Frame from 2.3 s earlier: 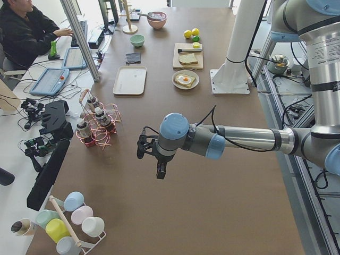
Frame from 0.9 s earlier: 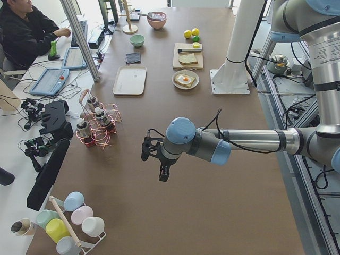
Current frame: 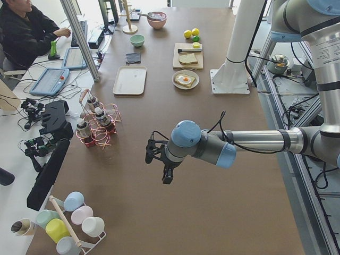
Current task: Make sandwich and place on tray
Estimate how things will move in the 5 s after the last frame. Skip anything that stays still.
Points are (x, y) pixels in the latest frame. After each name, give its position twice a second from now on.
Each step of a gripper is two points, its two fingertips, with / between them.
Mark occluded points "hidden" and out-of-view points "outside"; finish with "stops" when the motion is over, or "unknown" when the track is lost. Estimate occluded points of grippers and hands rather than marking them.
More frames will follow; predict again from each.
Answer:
robot's left gripper: (164, 179)/(166, 160) (164, 179)/(166, 160) (164, 179)/(166, 160) (164, 179)/(166, 160) (165, 179)/(167, 160) (163, 177)/(165, 158) (158, 153)/(161, 135) (166, 127)/(168, 110) (168, 112)/(170, 96) (168, 105)/(169, 89) (168, 103)/(169, 87)
robot's right gripper: (168, 8)/(169, 4) (168, 8)/(169, 4) (168, 8)/(169, 5) (168, 8)/(169, 5) (168, 8)/(169, 5) (167, 8)/(167, 4) (167, 11)/(166, 8) (168, 13)/(167, 12) (170, 14)/(168, 15) (169, 13)/(167, 14) (168, 11)/(165, 14)

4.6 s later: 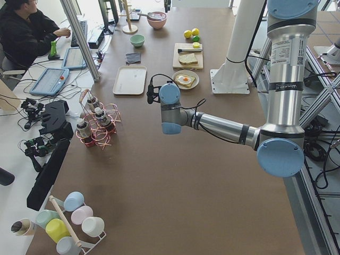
robot's left gripper: (168, 105)/(169, 89) (168, 101)/(169, 86) (168, 95)/(168, 80) stops
robot's right gripper: (169, 12)/(167, 14) (167, 12)/(164, 14) (162, 17)/(160, 19) (163, 31)/(163, 32) (171, 44)/(172, 45) (178, 50)/(178, 50) (183, 56)/(183, 55) (184, 58)/(184, 57) (184, 58)/(184, 57) (184, 57)/(184, 57) (184, 54)/(184, 54)

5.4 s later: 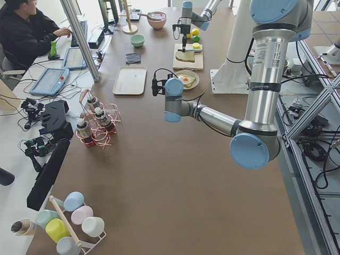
plain bread slice: (185, 56) (185, 63) (186, 70) (186, 75) stops
robot's left gripper: (169, 96)/(169, 81) (169, 96)/(169, 81) (169, 96)/(169, 82) (170, 96)/(170, 82) (170, 96)/(170, 82) (170, 97)/(170, 82) (170, 96)/(170, 82) (173, 93)/(173, 79) (178, 90)/(178, 82) (181, 87)/(181, 80) (180, 87)/(180, 81)
robot's right gripper: (183, 54)/(183, 54) (183, 61)/(183, 61) (185, 70)/(185, 70) (185, 72)/(185, 72) (184, 73)/(184, 73) (184, 74)/(184, 74) (180, 68)/(182, 68) (170, 57)/(175, 58) (166, 51)/(170, 52) stops

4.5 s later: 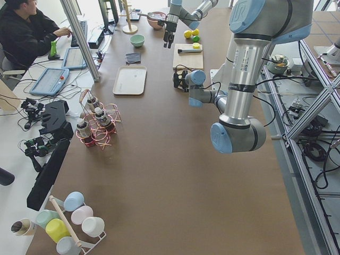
plain bread slice: (185, 78) (185, 78) (185, 78) (185, 78) (185, 78) (185, 78) (185, 77) (182, 75) (179, 73) (169, 70) (155, 67)
round plate with egg toast: (185, 80) (185, 80) (185, 80) (185, 80) (185, 80) (185, 80) (185, 79) (183, 76) (180, 74) (170, 71) (156, 68)
robot's left gripper: (181, 87)/(181, 80) (180, 87)/(180, 81) (179, 90)/(179, 84) (182, 92)/(182, 86) (182, 92)/(182, 87) (184, 92)/(184, 87) (185, 90)/(185, 89) (184, 89)/(184, 89) (181, 86)/(181, 86) (170, 83)/(170, 82) (159, 79)/(159, 79)

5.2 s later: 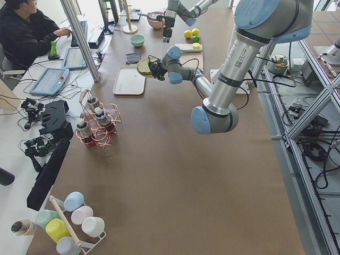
plain bread slice: (148, 66) (139, 69) (130, 73) (129, 74) (130, 76) (130, 77) (130, 78) (130, 78) (130, 78) hidden hidden
round plate with egg toast: (150, 67) (141, 70) (132, 74) (131, 76) (131, 77) stops
robot's left gripper: (155, 78)/(155, 78) (143, 81)/(143, 81) (137, 84)/(137, 84) (137, 86)/(137, 86) (138, 87)/(136, 84) (136, 87)/(133, 83) (136, 84)/(133, 79) (145, 81)/(141, 70) (151, 85)/(147, 74) (140, 101)/(140, 91) (127, 132)/(132, 119)
robot's right gripper: (164, 44)/(167, 44) (164, 43)/(167, 44) (163, 44)/(166, 44) (163, 44)/(166, 44) (163, 44)/(166, 44) (163, 44)/(166, 44) (163, 44)/(166, 44) (161, 40)/(164, 40) (158, 35)/(161, 34) (158, 24)/(159, 19) (161, 9)/(160, 3)

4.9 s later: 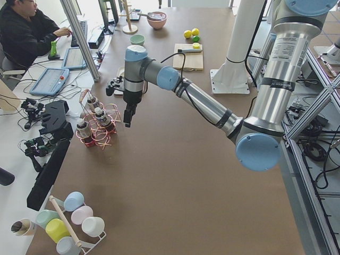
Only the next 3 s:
robot's left gripper: (128, 126)/(133, 114) (132, 158)/(137, 141) (146, 173)/(149, 154) (158, 186)/(160, 166) (160, 187)/(162, 167) (158, 186)/(160, 166) (157, 185)/(159, 165)
robot's right gripper: (160, 11)/(160, 5) (164, 4)/outside stops

